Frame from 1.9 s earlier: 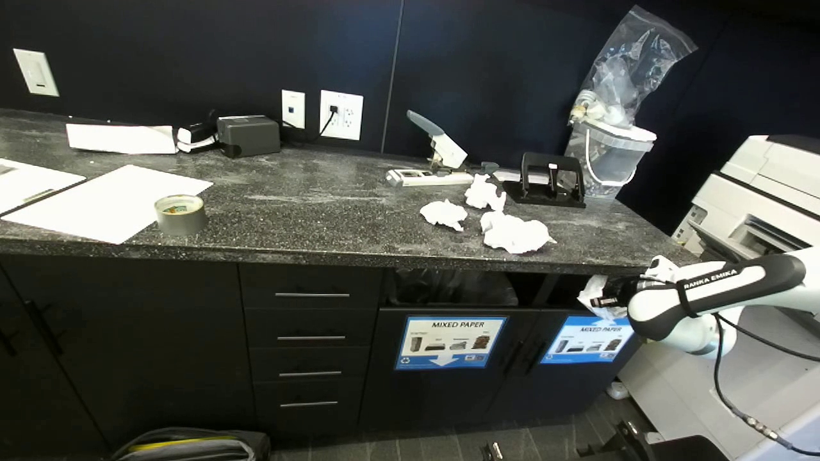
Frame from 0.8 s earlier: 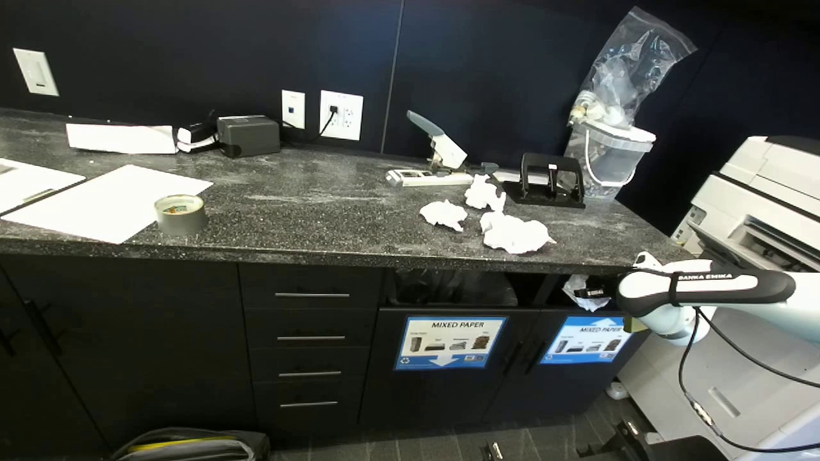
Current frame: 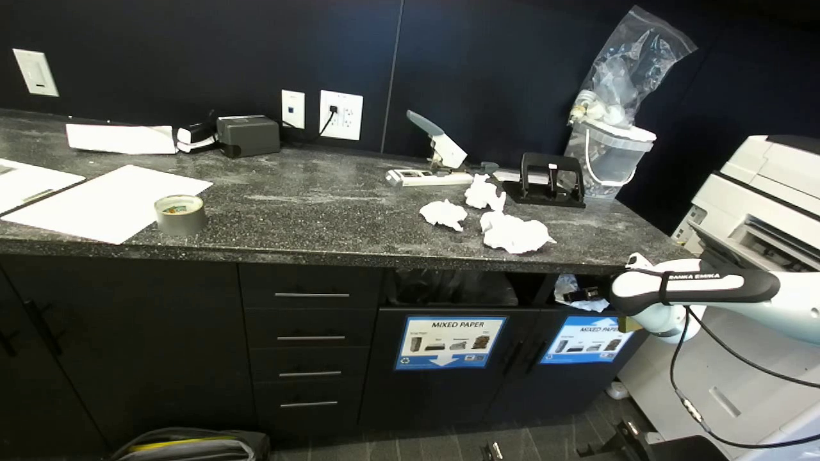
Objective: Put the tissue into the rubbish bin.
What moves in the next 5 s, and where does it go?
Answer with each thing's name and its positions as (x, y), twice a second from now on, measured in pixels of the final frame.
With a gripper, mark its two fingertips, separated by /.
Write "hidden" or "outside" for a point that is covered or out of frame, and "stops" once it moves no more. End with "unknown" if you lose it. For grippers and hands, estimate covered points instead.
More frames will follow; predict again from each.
gripper: (586, 293)/(565, 298) (587, 288)/(566, 300) (594, 281)/(569, 293) (587, 285)/(561, 296) (596, 288)/(569, 301) (599, 292)/(571, 307) (593, 240)/(566, 256) (580, 212)/(558, 224) (553, 222)/(536, 230) (536, 227)/(521, 236) (530, 224)/(516, 236)

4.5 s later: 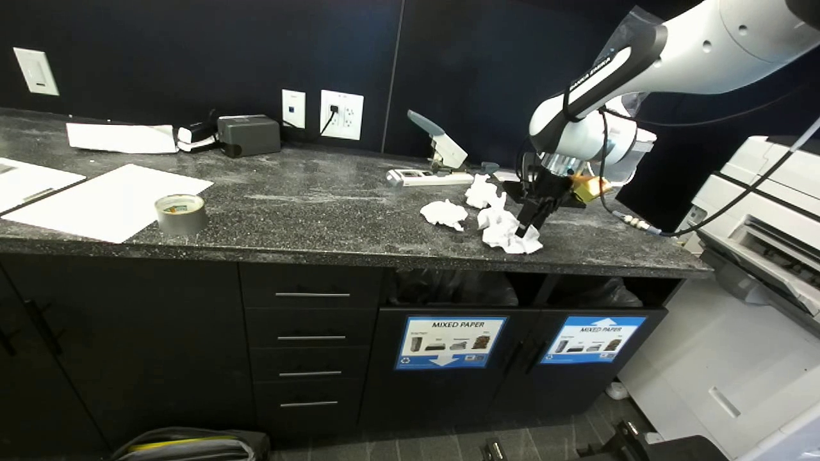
large crumpled white tissue: (509, 232) (505, 230) (501, 229) (499, 229) (501, 229) (504, 249) (507, 269) (495, 326) (500, 320) (506, 308) (488, 308)
gripper: (536, 227)/(521, 236) (530, 223)/(516, 235) (520, 219)/(507, 232) (514, 231)/(506, 238) (513, 237)/(511, 239) (522, 248)/(520, 250) (524, 268)/(522, 270) (512, 337)/(509, 339) (513, 330)/(510, 332) (522, 320)/(518, 321) (498, 321)/(496, 321)

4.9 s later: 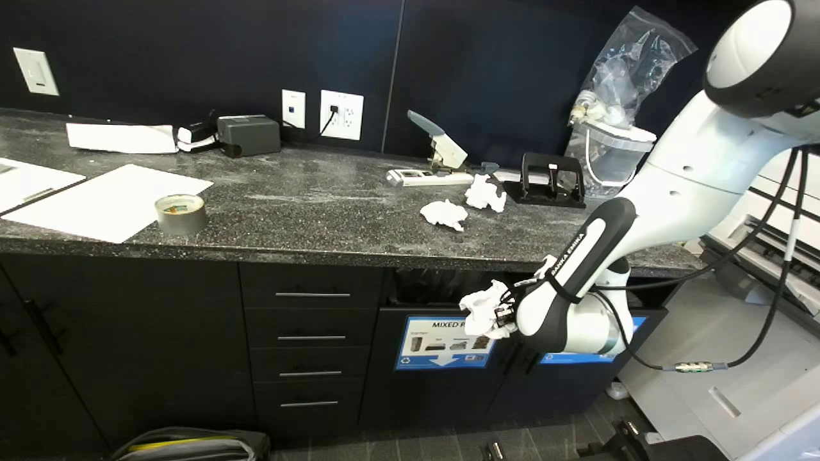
large crumpled white tissue: (488, 310) (483, 294) (479, 290) (474, 287) (464, 284) (463, 284) hidden hidden hidden hidden hidden
gripper: (500, 323)/(498, 323) (492, 303)/(489, 304) (492, 297)/(488, 297) (482, 296)/(479, 296) (474, 295)/(468, 295) (476, 295)/(455, 295) (478, 292)/(450, 297) (482, 304)/(452, 314) (493, 291)/(464, 303) (510, 223)/(480, 231) (523, 199)/(492, 198)

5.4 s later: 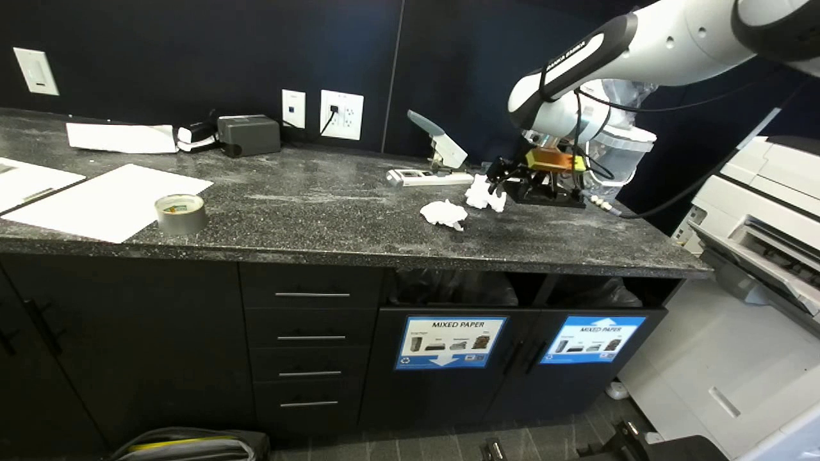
crumpled white tissue: (484, 195) (484, 195) (485, 196) (484, 200) (487, 199) (491, 199) (496, 203) (499, 211) (502, 218) (504, 230) (505, 245)
gripper: (519, 196)/(491, 193) (505, 196)/(480, 194) (501, 197)/(476, 196) (498, 205)/(474, 204) (495, 206)/(477, 205) (494, 209)/(488, 209) (500, 216)/(496, 217) (499, 222)/(495, 223) (508, 236)/(505, 237) (511, 239)/(508, 240) (510, 249)/(507, 251)

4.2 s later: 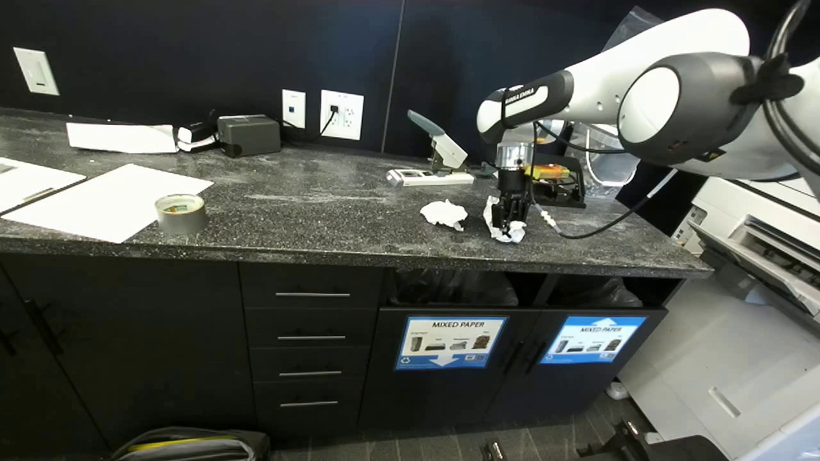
crumpled white tissue: (504, 222) (504, 236) (505, 251) (507, 269) (513, 320) (504, 320) (492, 306) (487, 296) (476, 293) stops
gripper: (512, 240)/(509, 241) (510, 240)/(507, 241) (511, 256)/(508, 257) (511, 295)/(509, 297) (521, 353)/(519, 356) (501, 336)/(497, 340) (485, 315)/(480, 317) (477, 301)/(473, 303) (466, 298)/(461, 299) (461, 294)/(457, 294) (464, 291)/(456, 291)

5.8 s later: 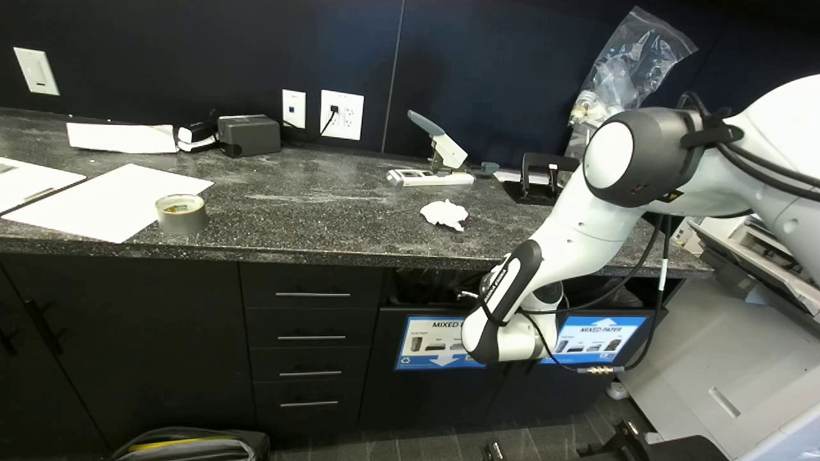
crumpled white tissue: (445, 214) (445, 214) (445, 214) (445, 214) (445, 214) (445, 214) (445, 216) (447, 213) (456, 227) (467, 245) (478, 264)
gripper: (477, 293)/(449, 296) (472, 302)/(444, 309) (478, 320)/(449, 334) (483, 274)/(457, 291) (482, 195)/(455, 209) (469, 197)/(444, 208) (461, 208)/(439, 219) (454, 215)/(443, 221) (456, 225)/(454, 226) (469, 256)/(466, 257) (480, 278)/(477, 280)

